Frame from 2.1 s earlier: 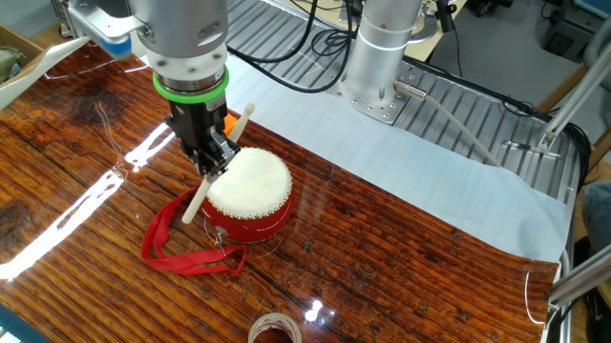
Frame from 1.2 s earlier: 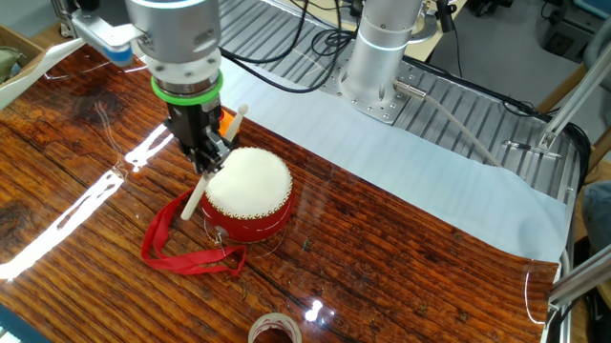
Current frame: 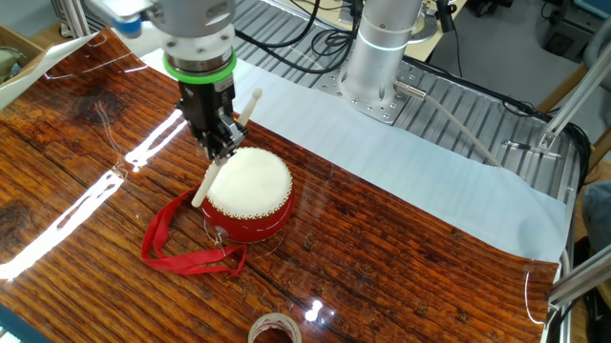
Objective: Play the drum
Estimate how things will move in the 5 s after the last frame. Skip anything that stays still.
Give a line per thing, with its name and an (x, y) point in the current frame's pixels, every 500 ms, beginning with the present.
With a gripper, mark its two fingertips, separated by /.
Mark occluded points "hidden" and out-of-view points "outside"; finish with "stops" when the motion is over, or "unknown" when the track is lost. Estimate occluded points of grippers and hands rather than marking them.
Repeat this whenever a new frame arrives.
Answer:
wooden drumstick: (226, 149) (226, 149) (229, 149) (233, 149) (237, 150) (236, 153) (235, 156) (234, 159) (233, 162) (229, 161) (227, 162)
gripper: (220, 162)/(215, 158) (219, 163)/(214, 159) (226, 165)/(221, 162) (230, 160)/(226, 156) (232, 157)/(228, 153) (229, 167)/(224, 164) (227, 167)/(223, 164) (227, 167)/(223, 163) (224, 173)/(220, 169) (218, 174)/(214, 170) (219, 175)/(215, 171)

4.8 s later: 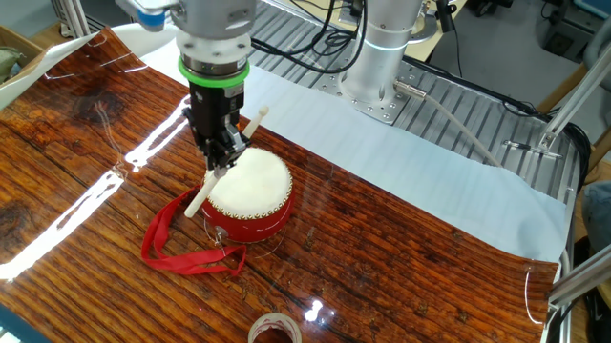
wooden drumstick: (226, 162) (228, 163) (230, 165) (232, 168) (233, 169) (233, 169) (235, 169) stops
gripper: (218, 174)/(214, 170) (220, 174)/(216, 170) (222, 176)/(217, 172) (223, 179)/(219, 175) (227, 178)/(223, 174) (225, 177)/(221, 174) (228, 180)/(224, 176) (229, 180)/(225, 176) stops

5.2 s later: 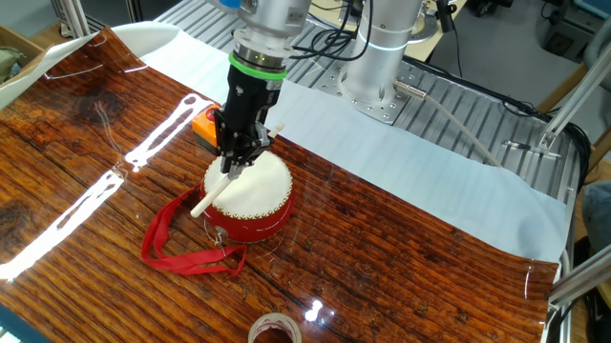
wooden drumstick: (239, 170) (237, 171) (235, 175) (235, 177) (236, 175) (235, 175) (233, 176) (231, 181) stops
gripper: (231, 178)/(227, 174) (230, 179)/(227, 176) (229, 183)/(225, 180) (229, 183)/(225, 180) (228, 183)/(225, 180) (229, 183)/(225, 180) (228, 183)/(224, 179) (229, 184)/(223, 178) (229, 175)/(223, 169) (232, 156)/(232, 155) (245, 123)/(245, 123)

